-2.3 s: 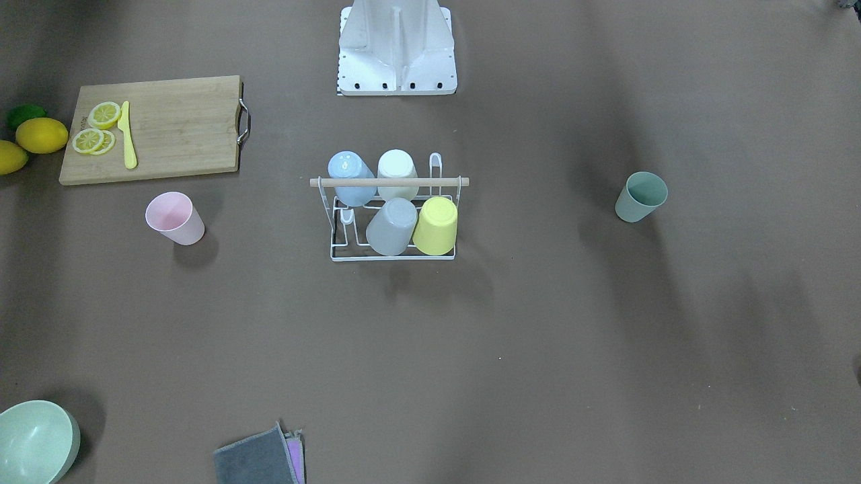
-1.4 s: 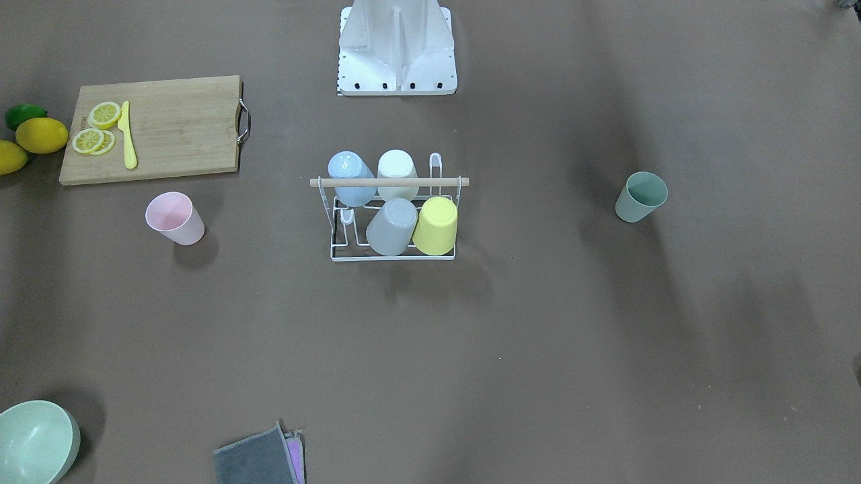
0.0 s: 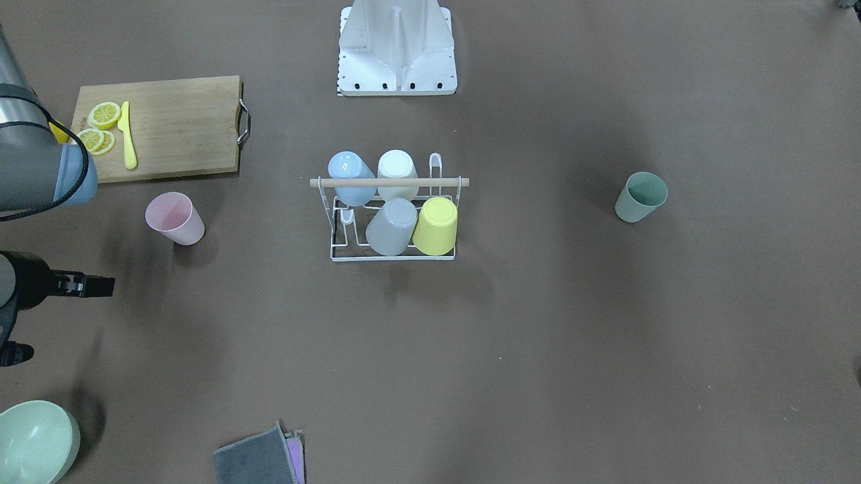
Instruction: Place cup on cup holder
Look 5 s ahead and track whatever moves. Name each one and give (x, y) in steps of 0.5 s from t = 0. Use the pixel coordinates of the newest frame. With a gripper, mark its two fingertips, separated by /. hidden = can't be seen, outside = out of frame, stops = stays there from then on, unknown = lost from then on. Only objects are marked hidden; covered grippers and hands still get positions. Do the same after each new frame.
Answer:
pink cup: (175, 218) (175, 218) (175, 218) (175, 218) (175, 218) (175, 218) hidden hidden hidden hidden (132, 273)
robot's left gripper: outside outside outside (844, 273)/(788, 283) (748, 257)/(695, 262) (696, 235)/(645, 238) (677, 225)/(628, 224) (668, 213)/(621, 212) (659, 205)/(614, 203) (647, 197)/(611, 196) (643, 197)/(613, 197)
robot's right gripper: (110, 285)/(53, 278) (138, 293)/(83, 289) (185, 273)/(134, 268) (191, 256)/(140, 253) (196, 237)/(146, 237) (197, 226)/(148, 229) (200, 223)/(152, 226) (201, 221)/(155, 223) (198, 220)/(159, 222) (176, 235)/(138, 236) (154, 268)/(122, 284)

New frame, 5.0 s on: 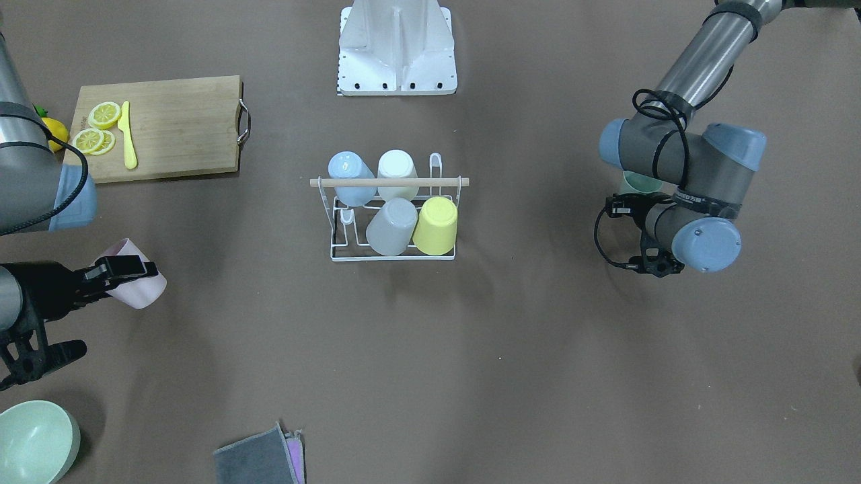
pink cup: (132, 273) (108, 248) (84, 223) (67, 199) (103, 187) (137, 178) (166, 178) (198, 196) (236, 205) (278, 207) (321, 210)
green cup: (640, 196) (681, 235) (723, 274) (761, 311) (778, 340) (748, 338) (646, 282) (547, 206) (489, 165) (469, 158) (450, 150)
robot's left gripper: (645, 198)/(614, 198) (686, 226)/(655, 229) (736, 277)/(703, 279) (775, 333)/(741, 338) (825, 376)/(792, 379) (791, 370)/(753, 366) (678, 308)/(635, 292) (554, 220)/(514, 199) (503, 173)/(465, 151) (478, 159)/(441, 138) (467, 170)/(429, 152)
robot's right gripper: (155, 270)/(124, 288) (166, 261)/(149, 300) (122, 197)/(131, 248) (73, 168)/(93, 220) (107, 153)/(131, 198) (140, 150)/(162, 188) (165, 147)/(184, 182) (198, 165)/(215, 200) (236, 193)/(252, 229) (278, 194)/(297, 229) (323, 186)/(345, 220)

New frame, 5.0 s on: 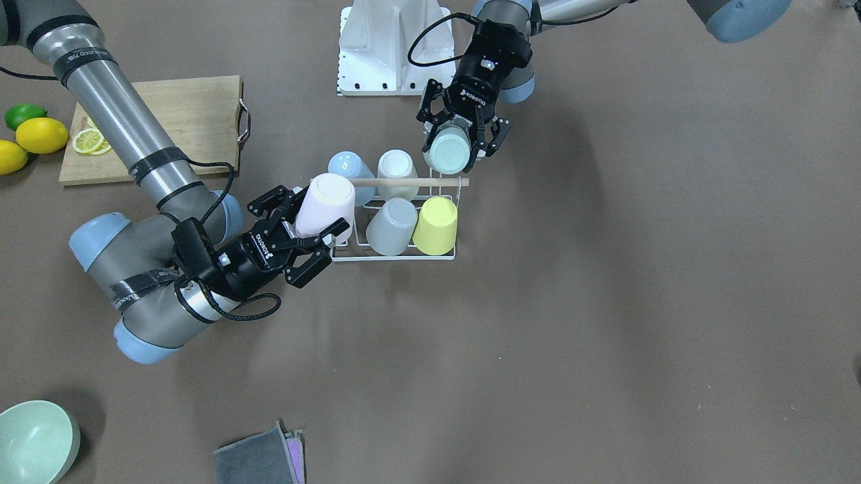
pink cup: (324, 210) (334, 203) (343, 203) (346, 221) (347, 230) stops
green cup: (448, 149) (446, 155) (445, 162) (444, 173) (443, 178) stops
robot's left gripper: (465, 171)/(428, 152) (461, 175)/(424, 157) (462, 182)/(426, 165) (468, 186)/(431, 169) (488, 184)/(436, 164) (527, 194)/(470, 177) (622, 250)/(550, 240) (756, 326)/(673, 331) (821, 368)/(741, 373) (839, 359)/(766, 356) (813, 296)/(760, 290)
robot's right gripper: (326, 185)/(347, 219) (342, 176)/(365, 207) (341, 176)/(364, 208) (332, 175)/(361, 217) (316, 180)/(347, 229) (280, 193)/(321, 249) (265, 260)/(293, 278) (282, 283)/(277, 259) (280, 235)/(245, 215) (209, 221)/(160, 225) (93, 249)/(37, 261)

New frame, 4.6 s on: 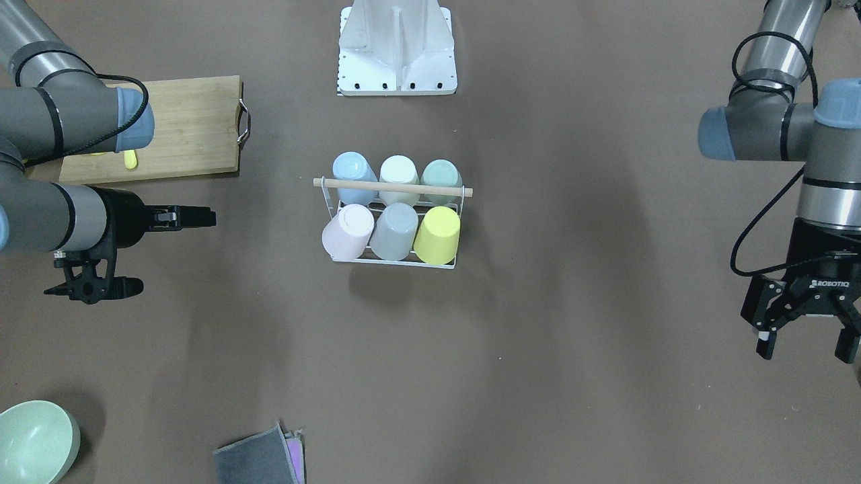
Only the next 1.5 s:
robot's left gripper: (836, 349)/(767, 343) (809, 285)/(759, 281) (813, 246)/(768, 245) (831, 217)/(786, 217)
robot's right gripper: (191, 226)/(141, 234) (69, 250)/(12, 260) outside outside

